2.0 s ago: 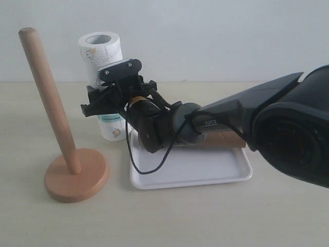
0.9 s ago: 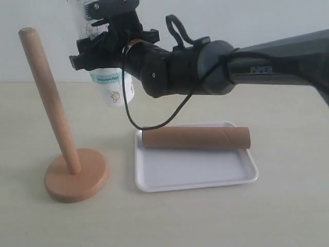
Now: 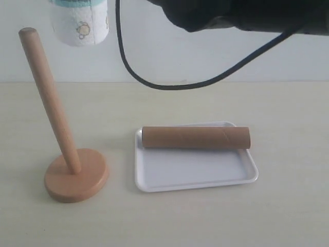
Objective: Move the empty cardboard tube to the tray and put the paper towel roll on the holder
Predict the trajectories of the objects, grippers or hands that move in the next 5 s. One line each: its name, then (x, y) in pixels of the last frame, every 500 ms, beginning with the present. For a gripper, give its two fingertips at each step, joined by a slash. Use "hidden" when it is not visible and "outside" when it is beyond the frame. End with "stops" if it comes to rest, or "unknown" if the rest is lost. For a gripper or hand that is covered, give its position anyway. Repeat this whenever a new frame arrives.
printed paper towel roll: (79, 11) (49, 4) (42, 8) (42, 19) (41, 31) (40, 51) (39, 71) (42, 89) (48, 106) (54, 113) (54, 113)
wooden paper towel holder: (64, 131) (64, 131) (64, 131) (64, 131) (64, 130) (60, 128) (56, 125) (55, 125) (56, 125) stops
robot's right gripper: outside outside outside outside outside (17, 46)/(63, 36) (11, 70)/(55, 54) (28, 114)/(65, 95) (31, 122)/(66, 101) (36, 121)/(71, 101) (33, 124)/(76, 98)

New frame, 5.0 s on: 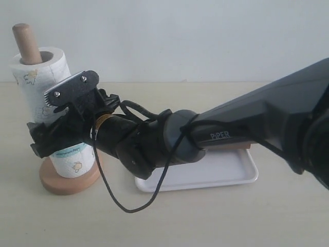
robot's right gripper: (33, 124)/(76, 98) (33, 122)/(79, 95) (24, 83)/(78, 54) (39, 77)/(93, 39) (70, 103)/(121, 59) (121, 147)/(167, 93) (143, 169)/(195, 114) (192, 174)/(197, 168) (193, 175)/(197, 169) (202, 162)/(206, 156) outside

